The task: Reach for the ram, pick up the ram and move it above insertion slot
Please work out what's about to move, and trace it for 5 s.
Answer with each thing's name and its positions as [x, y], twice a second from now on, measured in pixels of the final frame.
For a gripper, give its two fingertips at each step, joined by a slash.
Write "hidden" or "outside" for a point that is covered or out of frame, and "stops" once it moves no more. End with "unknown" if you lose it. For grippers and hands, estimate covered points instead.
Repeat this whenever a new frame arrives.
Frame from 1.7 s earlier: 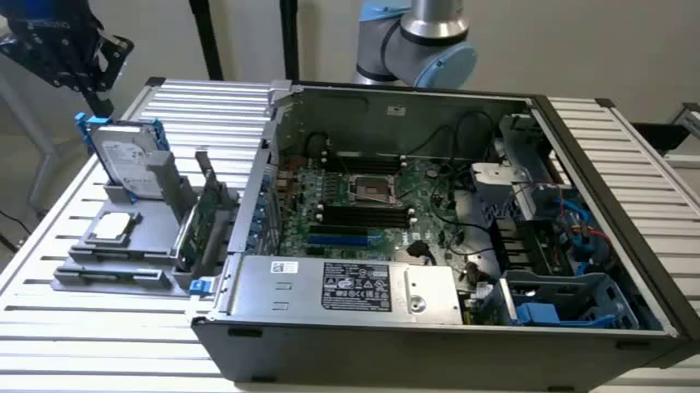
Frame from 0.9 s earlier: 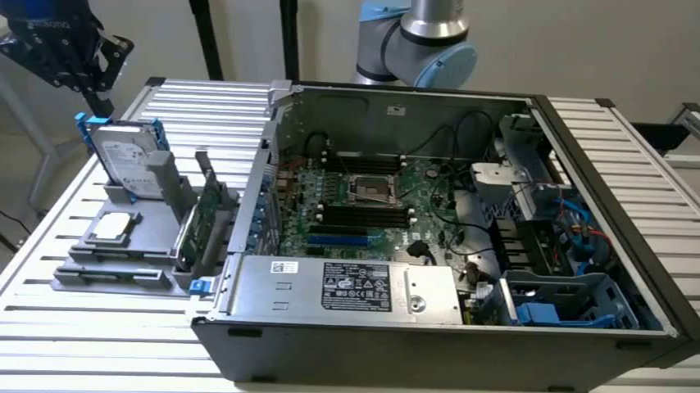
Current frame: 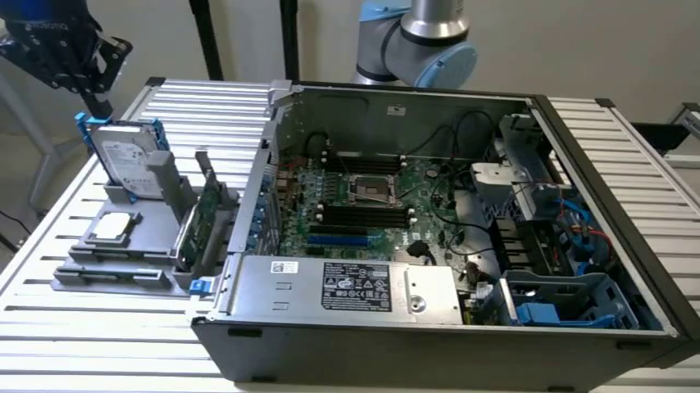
gripper: [108, 115]/[107, 115] [100, 125]/[100, 125] [93, 136]/[92, 136] [89, 147]/[88, 147] [87, 160]/[86, 160] [86, 170]/[85, 170] [82, 181]/[81, 181] stops

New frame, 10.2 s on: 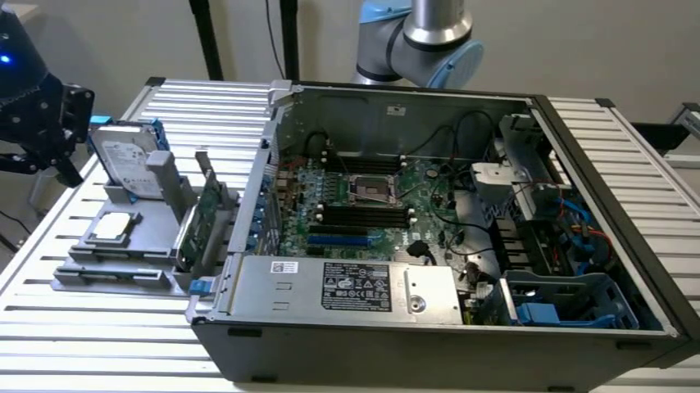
gripper: [76, 184]/[76, 184] [76, 184]/[76, 184] [77, 184]/[77, 185] [78, 185]/[78, 185] [78, 185]/[78, 185] [78, 185]/[77, 186] [76, 185]/[76, 186] [79, 181]/[72, 191] [84, 178]/[69, 200] [86, 185]/[72, 207] [88, 193]/[74, 215]

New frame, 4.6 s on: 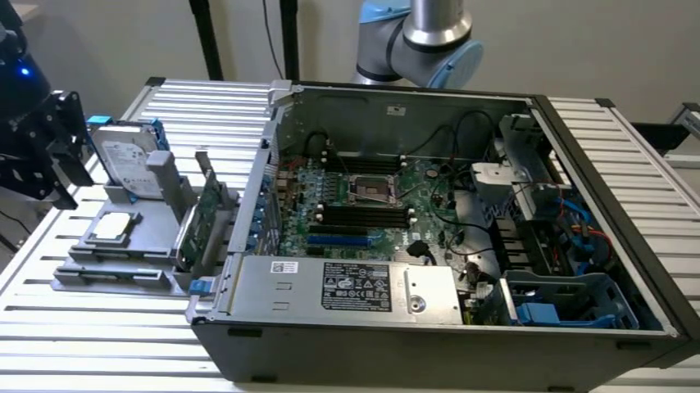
gripper: [87, 187]/[72, 209] [88, 195]/[74, 217] [90, 201]/[76, 223] [93, 207]/[80, 229] [95, 212]/[83, 234] [98, 217]/[85, 240] [100, 223]/[88, 245] [103, 228]/[91, 250] [105, 234]/[94, 256] [107, 239]/[96, 261] [109, 245]/[98, 267]

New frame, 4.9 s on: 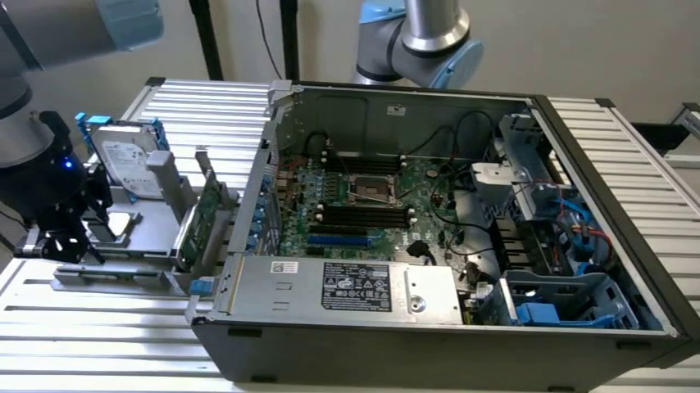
gripper: [109, 244]/[98, 266] [110, 250]/[100, 272] [113, 255]/[102, 277] [115, 259]/[105, 281] [117, 263]/[107, 285] [120, 266]/[110, 288] [121, 267]/[111, 289] [121, 270]/[113, 287] [118, 277]/[116, 281] stops

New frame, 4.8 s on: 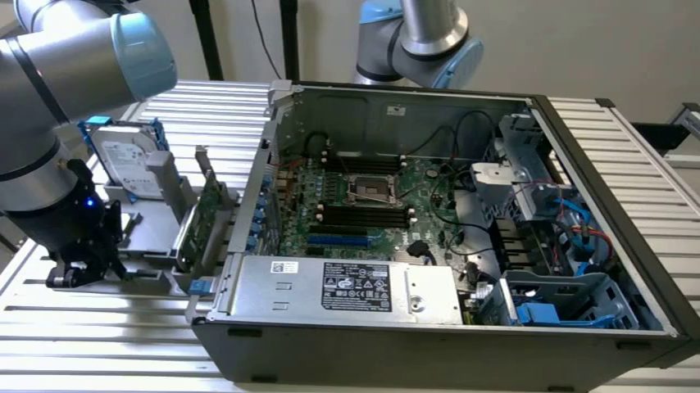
green RAM module: [109, 275] [104, 269] [99, 263] [94, 256] [89, 250] [87, 238] [86, 226] [84, 214] [88, 200] [93, 186] [108, 173]
gripper: [118, 278]/[117, 280] [117, 277]/[116, 279] [113, 271]/[112, 273] [106, 261]/[105, 264] [99, 251]/[97, 253] [92, 242]/[91, 244] [92, 230]/[91, 233] [95, 217]/[94, 219] [100, 203]/[99, 205] [110, 188]/[109, 191] [124, 173]/[123, 175]

